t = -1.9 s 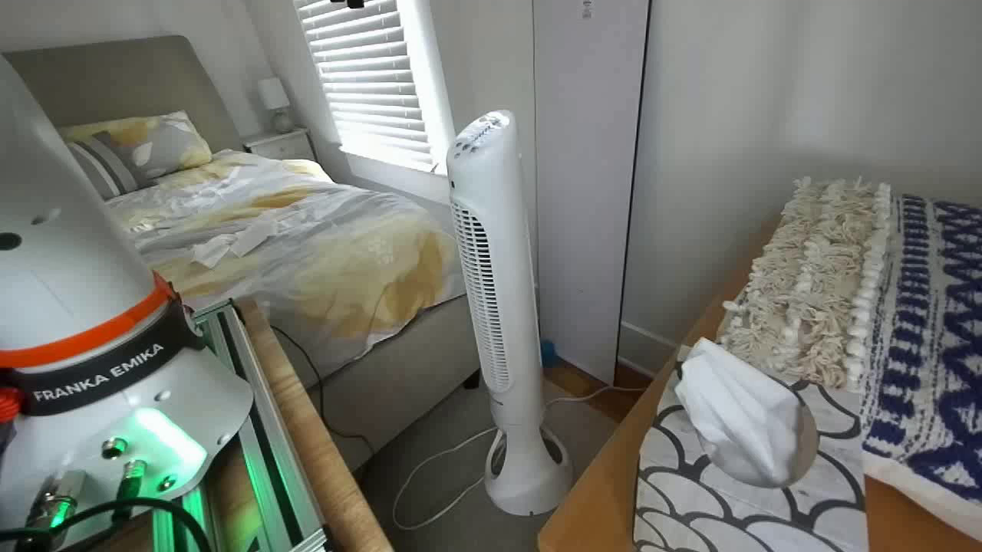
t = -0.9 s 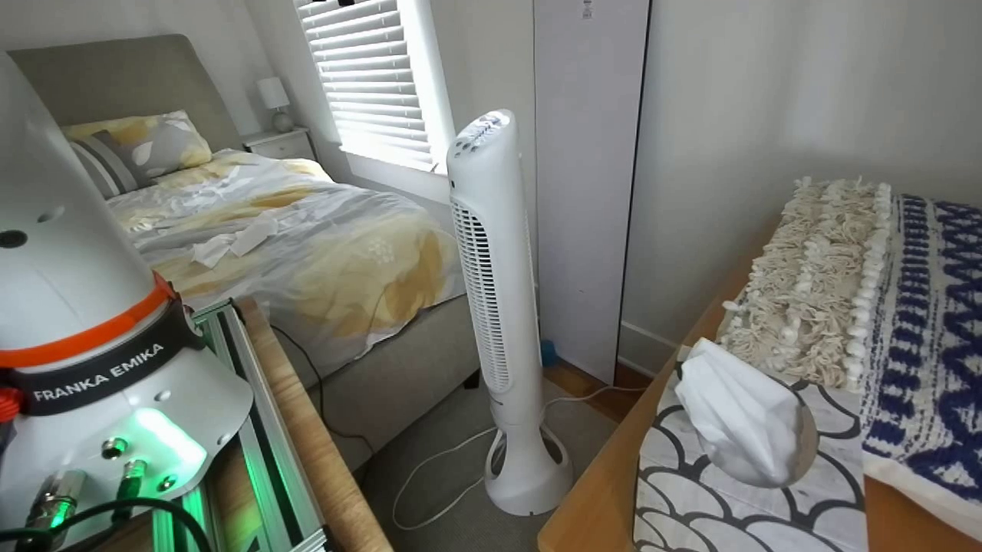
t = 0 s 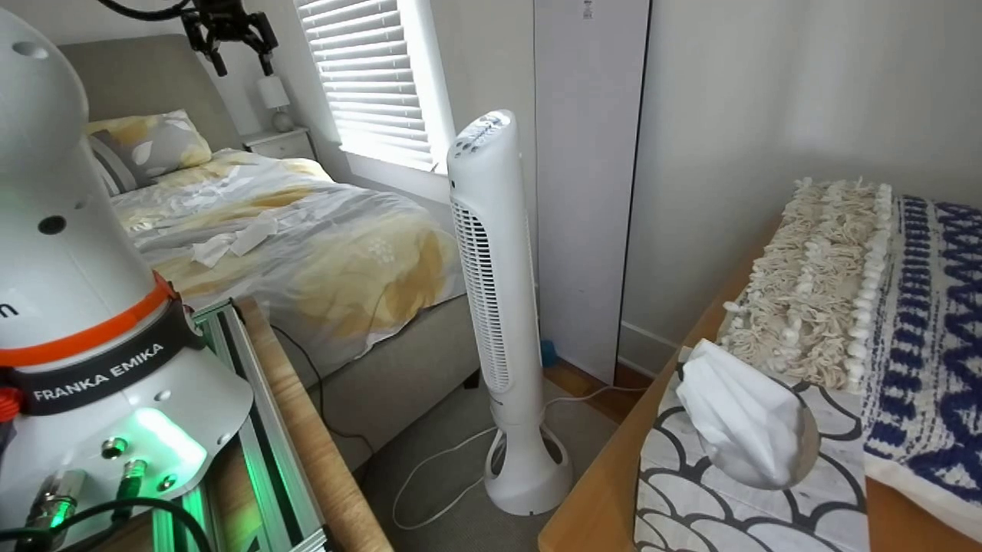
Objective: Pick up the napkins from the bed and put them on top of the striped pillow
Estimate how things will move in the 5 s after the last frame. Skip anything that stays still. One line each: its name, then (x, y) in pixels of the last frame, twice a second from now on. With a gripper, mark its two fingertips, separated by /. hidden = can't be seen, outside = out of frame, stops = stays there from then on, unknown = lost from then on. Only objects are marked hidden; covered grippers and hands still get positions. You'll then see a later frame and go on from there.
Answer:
white paper napkin: (255, 235) (255, 235) (255, 235) (255, 235) (255, 235) (255, 235) (254, 235) (254, 235) (253, 235) (238, 216) (218, 201)
gripper: (270, 73)/(227, 74) (265, 80)/(221, 81) (266, 81)/(223, 81) (252, 136)/(211, 130) (238, 189)/(199, 180) (251, 217)/(215, 208) (262, 225)/(228, 217) (267, 230)/(248, 226) (264, 227)/(263, 227) (256, 206)/(255, 206) (215, 186)/(214, 186)

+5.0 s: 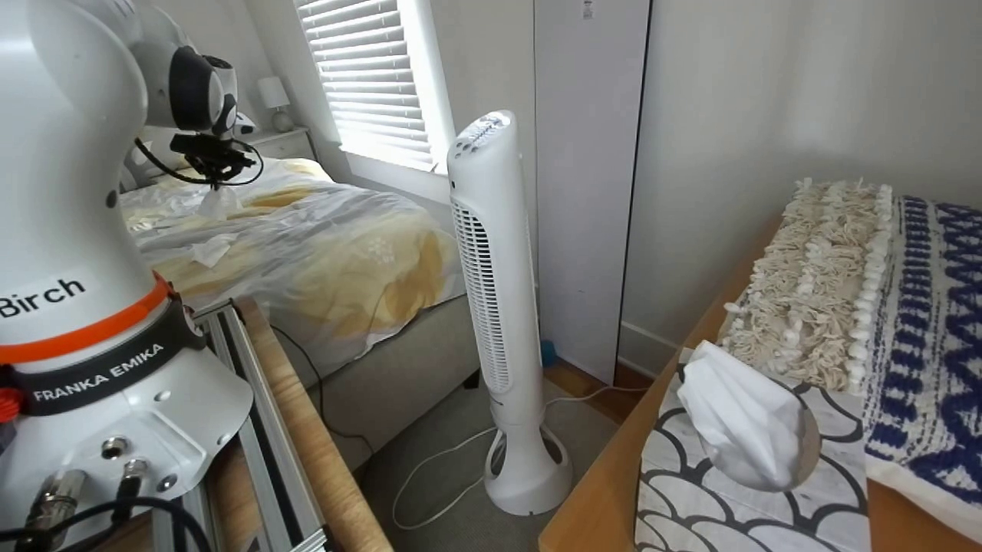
white paper napkin: (218, 201) (180, 220) (183, 242) (190, 241) (196, 240) (201, 239) (201, 239) (202, 241) (211, 240) (230, 227) (252, 202)
white paper napkin: (213, 248) (213, 248) (213, 249) (211, 250) (209, 252) (207, 253) (207, 253) (207, 254) (211, 252) (225, 236) (248, 209)
gripper: (215, 186)/(214, 186) (181, 208)/(181, 208) (190, 236)/(187, 235) (224, 222)/(197, 217) (227, 235)/(187, 230) (225, 237)/(185, 233) (233, 242)/(194, 241) (234, 244)/(200, 247) (221, 248)/(210, 249) (237, 225)/(235, 226) (269, 201)/(268, 201)

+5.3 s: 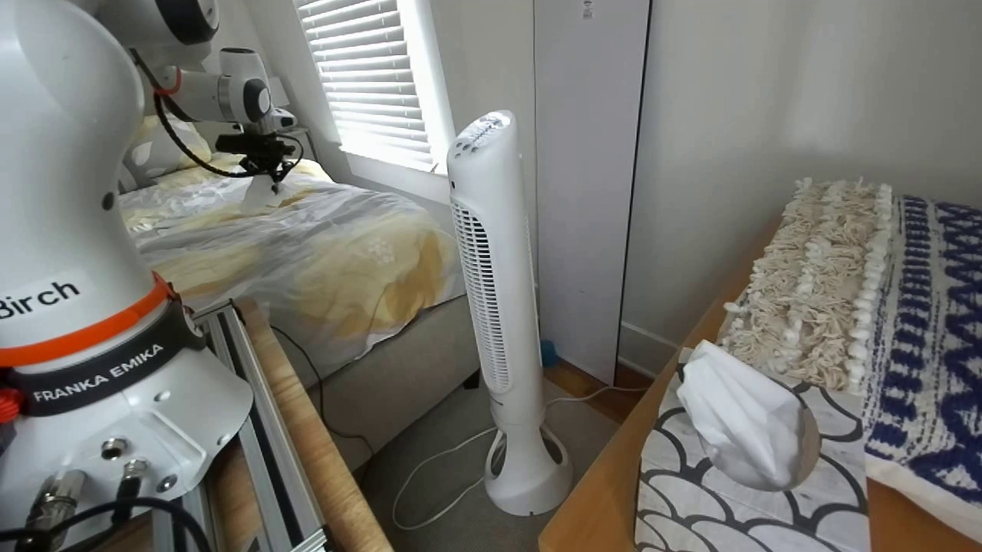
white paper napkin: (264, 189) (260, 176) (243, 161) (225, 145) (207, 130) (223, 128) (293, 120) (408, 114) (523, 113) (561, 123) (649, 160)
white paper napkin: (259, 195) (252, 182) (246, 170) (239, 159) (233, 147) (249, 146) (316, 138) (431, 132) (552, 133) (594, 145) (690, 184)
gripper: (275, 190)/(274, 190) (268, 178)/(267, 178) (252, 169)/(251, 169) (256, 145)/(255, 146) (240, 135)/(239, 136) (242, 135)/(241, 136) (317, 124)/(316, 124) (428, 125)/(427, 125) (541, 129)/(541, 129) (582, 144)/(582, 144) (636, 144)/(636, 143)

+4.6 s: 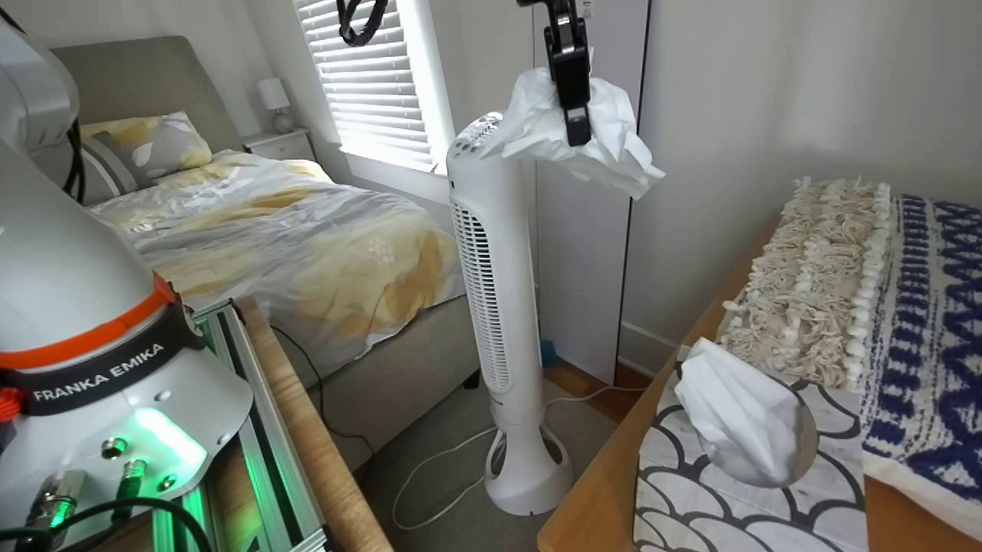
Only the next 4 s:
white paper napkin: (566, 126) (670, 169) (774, 212) (871, 255) (866, 265) (860, 247) stops
white paper napkin: (600, 147) (713, 194) (826, 240) (931, 286) (932, 303) (929, 290) stops
gripper: (582, 144)/(582, 144) (667, 152)/(667, 151) (850, 215)/(850, 214) (901, 290)/(902, 288) (876, 310)/(893, 285) (859, 253)/(872, 219) (782, 214)/(783, 187) (669, 165)/(654, 145) (576, 116)/(542, 103)

